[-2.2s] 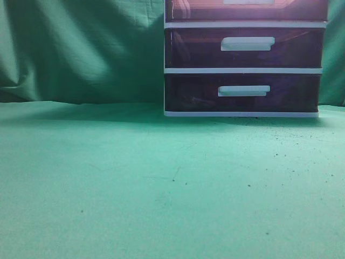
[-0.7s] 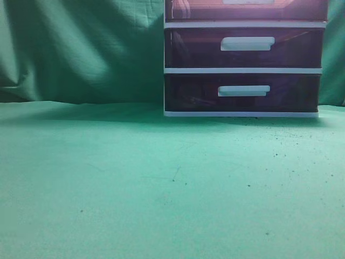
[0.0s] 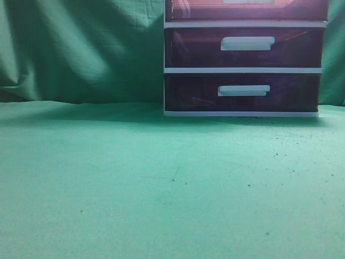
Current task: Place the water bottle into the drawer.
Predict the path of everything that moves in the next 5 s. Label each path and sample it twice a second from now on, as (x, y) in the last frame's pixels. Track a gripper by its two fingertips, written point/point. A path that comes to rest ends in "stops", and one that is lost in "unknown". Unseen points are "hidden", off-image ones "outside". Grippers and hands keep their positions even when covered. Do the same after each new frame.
clear plastic water bottle: hidden hidden hidden hidden (13, 14) (24, 1) (24, 1) (24, 1) (24, 1) (21, 2) (19, 3)
right gripper: outside outside outside outside outside outside outside (270, 2)/(291, 6) (256, 6)/(279, 15) (256, 4)/(268, 23) (270, 1)/(276, 24)

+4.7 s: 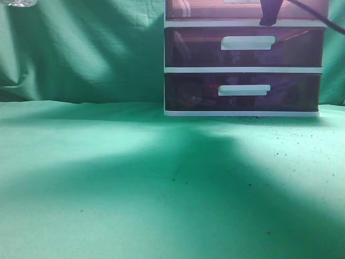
clear plastic water bottle: (19, 3) (19, 3) hidden hidden hidden hidden (181, 5) (209, 5) (228, 6) (229, 7) (228, 9)
translucent purple drawer: (246, 8) (252, 5) (254, 4) (254, 4) (254, 4) (254, 5) (254, 5) (254, 5) (254, 5) (253, 6) (249, 7)
right gripper: (261, 1)/(267, 24) (275, 1)/(281, 24) (280, 1)/(286, 25) (280, 1)/(287, 26) (281, 1)/(288, 26) (282, 1)/(288, 27) (282, 1)/(289, 27) (282, 1)/(289, 27) (283, 1)/(290, 27) (279, 1)/(287, 27) (269, 2)/(277, 27)

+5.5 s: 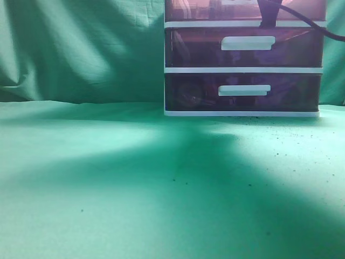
right gripper: (258, 3)/(267, 28) (244, 13)/(263, 32) (247, 13)/(261, 26) outside outside outside outside outside outside outside outside

